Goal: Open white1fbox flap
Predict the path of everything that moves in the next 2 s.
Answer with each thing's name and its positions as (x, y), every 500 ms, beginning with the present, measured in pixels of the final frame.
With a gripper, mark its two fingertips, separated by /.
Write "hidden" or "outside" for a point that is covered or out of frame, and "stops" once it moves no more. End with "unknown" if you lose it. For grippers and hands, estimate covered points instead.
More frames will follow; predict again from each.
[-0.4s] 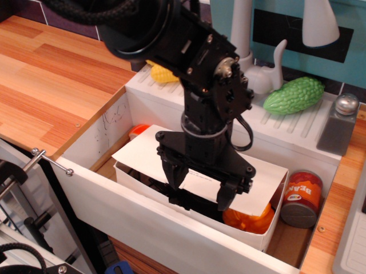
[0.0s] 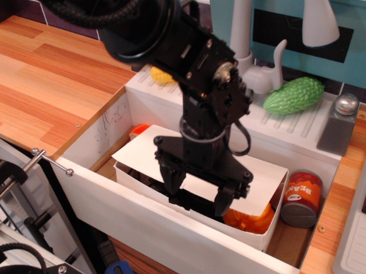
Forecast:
black robot gripper: (172, 194)/(219, 216) (172, 203)/(220, 223) (169, 217)/(217, 236) (172, 207)/(218, 225) (175, 196)/(220, 215)

